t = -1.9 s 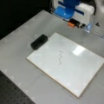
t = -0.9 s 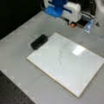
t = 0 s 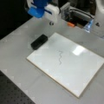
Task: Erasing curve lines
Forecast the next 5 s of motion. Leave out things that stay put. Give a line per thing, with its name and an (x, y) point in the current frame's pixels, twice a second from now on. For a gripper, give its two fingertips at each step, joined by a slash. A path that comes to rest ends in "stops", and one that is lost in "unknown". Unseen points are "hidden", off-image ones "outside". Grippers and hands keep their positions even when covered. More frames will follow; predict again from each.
gripper: (40, 18)/(51, 24) (32, 20)/(42, 26) (27, 24)/(37, 30) (28, 26)/(38, 32) (30, 27)/(39, 32) (32, 28)/(41, 33) (33, 30)/(42, 35) (34, 32)/(43, 37) (35, 35)/(44, 40) (36, 36)/(44, 41) (36, 36)/(45, 41)

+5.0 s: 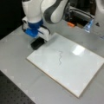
black whiteboard eraser: (39, 42) (39, 42) (39, 42) (39, 42) (39, 42) (39, 42) (39, 42) (40, 40) (43, 39) (49, 39) (54, 40)
gripper: (36, 36)/(45, 41) (37, 37)/(46, 42) (37, 37)/(46, 42) (37, 39)/(46, 44) (37, 39)/(45, 44) (38, 40)/(43, 43) (37, 39)/(43, 42) (39, 38)/(44, 41) (43, 36)/(47, 40) (49, 36)/(52, 41) (54, 36)/(57, 41)

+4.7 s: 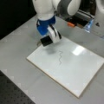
black whiteboard eraser: (51, 39) (56, 40) (58, 43) (57, 43) (58, 46) (59, 48) (59, 49) (58, 49) (59, 51) (59, 53) (60, 55)
gripper: (51, 36)/(54, 41) (56, 38)/(58, 42) (59, 41)/(61, 45) (58, 41)/(60, 45) (58, 44)/(60, 48) (59, 45)/(61, 50) (59, 46)/(61, 50) (59, 47)/(61, 51) (59, 48)/(61, 52) (60, 50)/(62, 55) (60, 53)/(62, 57)

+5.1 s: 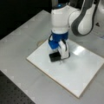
black whiteboard eraser: (60, 56) (60, 58) (60, 60) (60, 62) (61, 65) (62, 67) (61, 64) (59, 59) (56, 54) (50, 48) (43, 41)
gripper: (60, 53)/(62, 57) (60, 55)/(63, 59) (61, 57)/(63, 61) (61, 59)/(64, 64) (61, 62)/(65, 67) (63, 64)/(66, 69) (63, 64)/(66, 69) (61, 54)/(64, 60) (57, 51)/(60, 57) (49, 44)/(53, 49) (43, 39)/(48, 43)

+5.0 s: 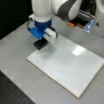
black whiteboard eraser: (43, 41) (40, 38) (39, 37) (38, 37) (37, 38) (37, 38) (37, 38) (36, 39) (36, 40) (36, 40) (37, 40)
gripper: (43, 39)/(48, 43) (39, 35)/(44, 39) (37, 34)/(42, 37) (36, 34)/(42, 37) (36, 35)/(42, 38) (36, 35)/(42, 38) (36, 35)/(42, 38) (36, 37)/(41, 40) (34, 37)/(40, 40) (35, 37)/(40, 40) (36, 38)/(41, 41)

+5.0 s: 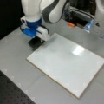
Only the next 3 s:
black whiteboard eraser: (37, 40) (38, 41) (39, 42) (40, 42) stops
gripper: (36, 38)/(41, 41) (37, 39)/(42, 42) (38, 39)/(43, 42) (37, 39)/(43, 43) (36, 38)/(44, 43) (38, 32)/(46, 38) (43, 27)/(52, 33)

